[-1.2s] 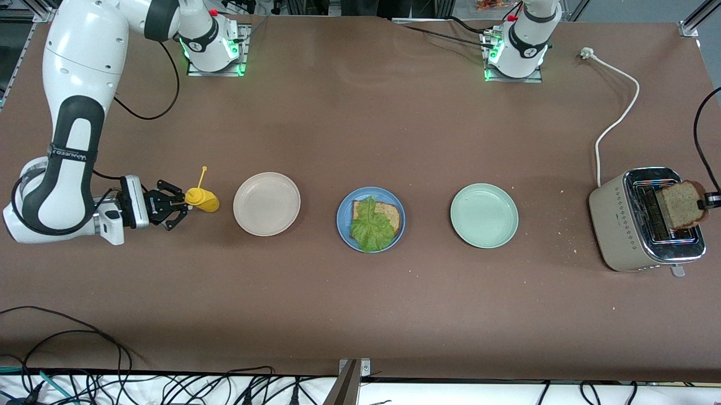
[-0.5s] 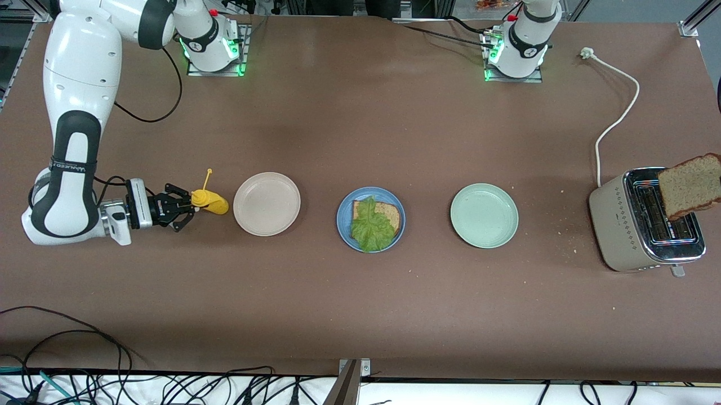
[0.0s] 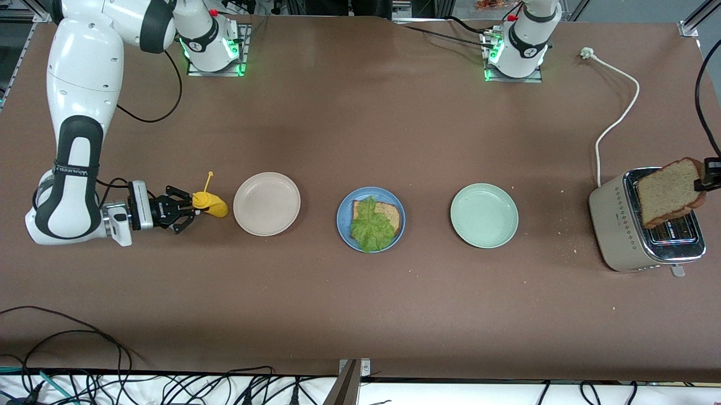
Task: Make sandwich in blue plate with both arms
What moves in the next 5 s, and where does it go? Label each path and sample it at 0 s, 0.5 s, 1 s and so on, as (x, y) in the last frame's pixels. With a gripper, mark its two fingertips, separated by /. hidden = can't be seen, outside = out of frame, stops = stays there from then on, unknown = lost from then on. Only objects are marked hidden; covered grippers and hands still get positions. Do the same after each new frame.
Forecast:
toasted bread slice: (670, 192) (578, 194) (488, 196) (404, 200) (369, 211) (359, 215) (367, 223) (371, 224) stops
robot's left gripper: (698, 186)/(702, 186) (600, 188)/(604, 188) (495, 194)/(498, 194) (414, 199)/(417, 199) (378, 212)/(380, 212) (366, 214)/(368, 214) (383, 228)/(389, 227) (394, 237)/(416, 236) (465, 262)/(489, 259) (542, 198)/(580, 202) (595, 128)/(640, 126)
robot's right gripper: (208, 207)/(207, 202) (195, 222)/(191, 197) (142, 231)/(142, 198) (119, 228)/(123, 191) (97, 200)/(117, 167) (78, 171)/(111, 151) (83, 138)/(125, 141) (52, 127)/(96, 132) (37, 132)/(81, 131) (49, 134)/(90, 133) (38, 127)/(83, 127)

